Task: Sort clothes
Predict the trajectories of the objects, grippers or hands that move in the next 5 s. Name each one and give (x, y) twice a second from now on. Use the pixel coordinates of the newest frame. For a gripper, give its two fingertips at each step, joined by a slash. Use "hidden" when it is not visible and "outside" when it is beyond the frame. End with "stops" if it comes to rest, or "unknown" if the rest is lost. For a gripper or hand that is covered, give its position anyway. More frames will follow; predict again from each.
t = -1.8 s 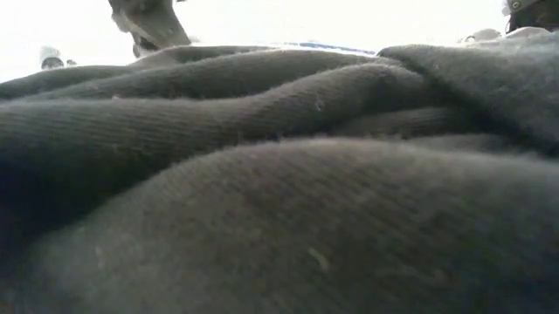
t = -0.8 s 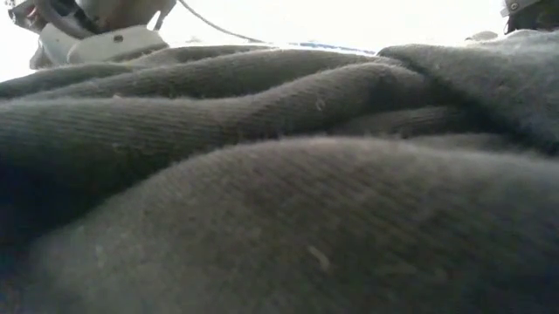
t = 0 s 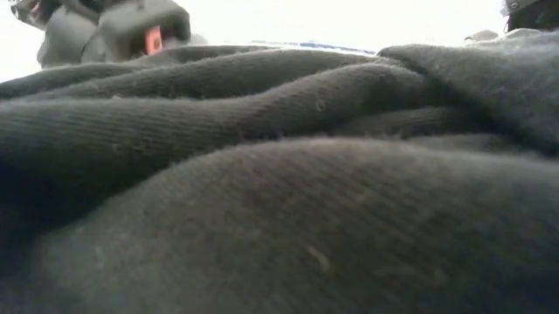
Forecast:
robot's left gripper: (223, 161)/(223, 161) (226, 63)/(226, 63) outside outside (328, 15)/(329, 14) (330, 58)/(339, 53) (320, 36)/(328, 29) (290, 2)/outside outside (171, 50)/(163, 27) (116, 135)/(94, 121)

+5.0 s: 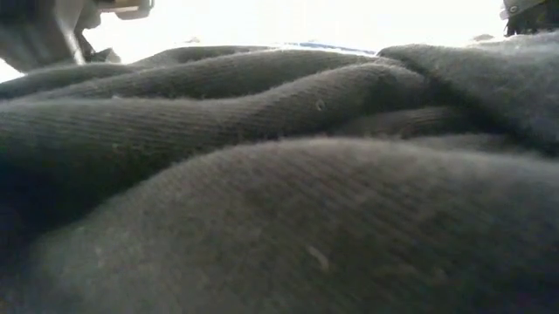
white and gray sock: hidden hidden hidden (179, 29) (254, 13) (300, 18) hidden hidden hidden hidden hidden
robot's left gripper: (116, 135)/(94, 121) (88, 241)/(56, 245) (135, 192)/(134, 192) (178, 33)/(178, 33) outside outside (324, 14)/(325, 14) (342, 79)/(346, 76) (331, 82)/(339, 76) (295, 36)/(302, 29) outside

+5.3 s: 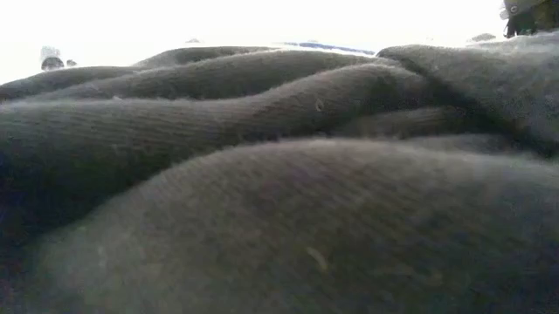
white and orange sock: hidden hidden hidden hidden hidden hidden hidden (248, 9) (304, 21) hidden hidden
robot's left gripper: outside (178, 21)/outside (17, 63)/outside outside outside (42, 150)/(41, 150) (160, 10)/(160, 10) outside outside (304, 56)/(309, 54) (297, 48)/(305, 46)

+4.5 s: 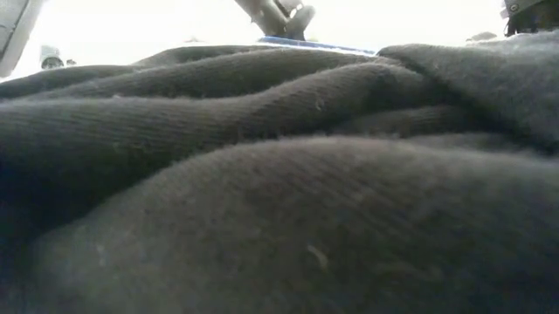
robot's left gripper: (304, 56)/(309, 54) (297, 48)/(305, 46) (272, 14)/(276, 7) (221, 30)/(223, 20) (189, 81)/(189, 73) (183, 93)/(179, 85) (183, 95)/(179, 87) stops
robot's right gripper: (395, 171)/(394, 172) (397, 174)/(396, 176) (397, 174)/(396, 176) (396, 174)/(396, 176) (396, 174)/(396, 175) (393, 169)/(392, 171) (371, 153)/(371, 155) (391, 132)/(391, 133) (477, 43)/(466, 53) (519, 4)/(465, 49) (539, 153)/(466, 157)

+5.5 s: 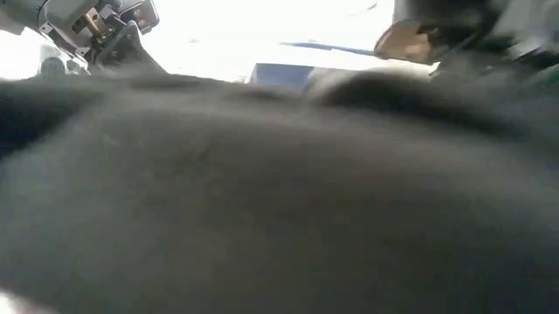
black garment: (301, 192) (378, 182) (386, 156) (365, 144) (358, 106) (355, 62) (354, 58) (356, 88) (360, 92) stops
robot's right gripper: (441, 267)/(418, 251) (374, 123)/(373, 123) (347, 13)/(348, 14) outside outside outside outside (351, 36)/(352, 37) (340, 107)/(340, 107) (351, 162)/(352, 162) (349, 130)/(352, 130)

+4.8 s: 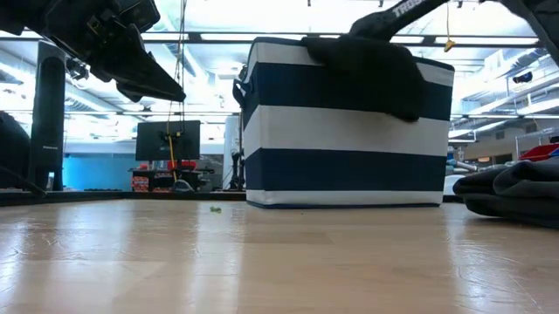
black garment: (362, 94) (362, 98) (362, 98) (362, 98) (362, 98) (358, 84) (348, 72) (335, 75) hidden hidden hidden
robot's right gripper: (349, 151)/(352, 151) (347, 95)/(353, 98) (366, 32)/(372, 39) (410, 5)/(415, 14) (417, 72)/(422, 76) (377, 70)/(382, 76) outside (325, 13)/(328, 16) (298, 54)/(301, 56) (295, 98)/(297, 100) (307, 163)/(310, 164)

